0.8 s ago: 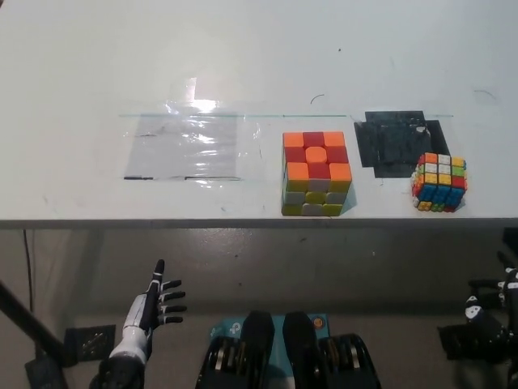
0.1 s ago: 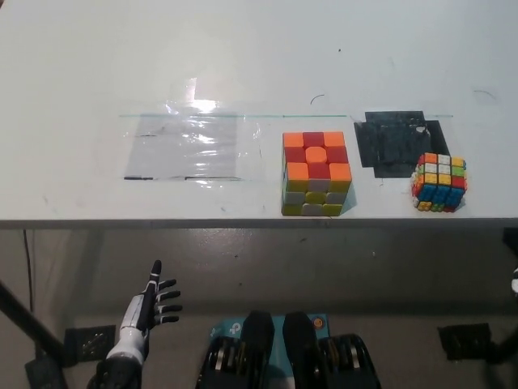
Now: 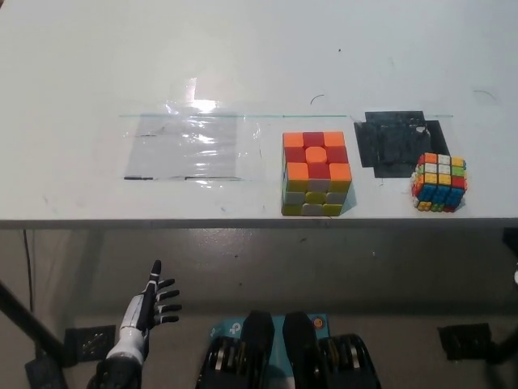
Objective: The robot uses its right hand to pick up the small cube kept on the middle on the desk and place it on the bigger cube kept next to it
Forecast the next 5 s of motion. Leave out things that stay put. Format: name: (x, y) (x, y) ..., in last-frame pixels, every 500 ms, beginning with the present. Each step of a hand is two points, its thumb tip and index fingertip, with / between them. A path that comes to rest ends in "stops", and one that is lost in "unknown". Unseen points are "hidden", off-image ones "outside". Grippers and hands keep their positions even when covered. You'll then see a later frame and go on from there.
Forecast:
small multicolored puzzle cube: (439, 182) (439, 182) (439, 182) (439, 182) (439, 182) (438, 181) (428, 184) (422, 183) (418, 168) (407, 124) (360, 103)
left robot hand: (158, 262)/(174, 280) (157, 261)/(176, 281) (157, 261)/(176, 282) (158, 260)/(176, 280) (159, 257)/(176, 276) (160, 256)/(175, 274) (161, 251)/(173, 269) (162, 247)/(175, 266) (162, 246)/(174, 264) (164, 249)/(175, 267) (164, 253)/(177, 271)
right robot hand: outside outside (480, 168)/(489, 124) (429, 204)/(445, 118) (416, 203)/(425, 128) (413, 191)/(422, 128) (403, 177)/(409, 142) (397, 170)/(401, 152) (394, 156)/(397, 141) (386, 119)/(383, 99) (340, 103)/(332, 77)

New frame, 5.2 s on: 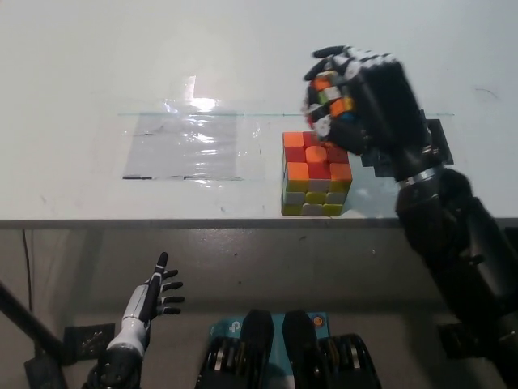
small multicolored puzzle cube: (333, 104) (309, 123) (321, 122) (317, 129) (314, 137) stops
left robot hand: (164, 253)/(177, 271) (164, 253)/(179, 272) (165, 251)/(178, 269) (165, 245)/(177, 262) (165, 241)/(174, 257) (165, 239)/(176, 255) (165, 239)/(176, 256) (165, 240)/(176, 258) (163, 244)/(177, 264) (160, 247)/(175, 265) (159, 248)/(174, 266)
right robot hand: (312, 106)/(304, 79) (287, 125)/(279, 100) (299, 125)/(291, 100) (294, 133)/(286, 102) (284, 143)/(280, 83) (281, 162)/(280, 84) (284, 172)/(281, 89) (288, 171)/(281, 79) (292, 165)/(286, 60) (373, 217)/(392, 110) (437, 285)/(485, 208)

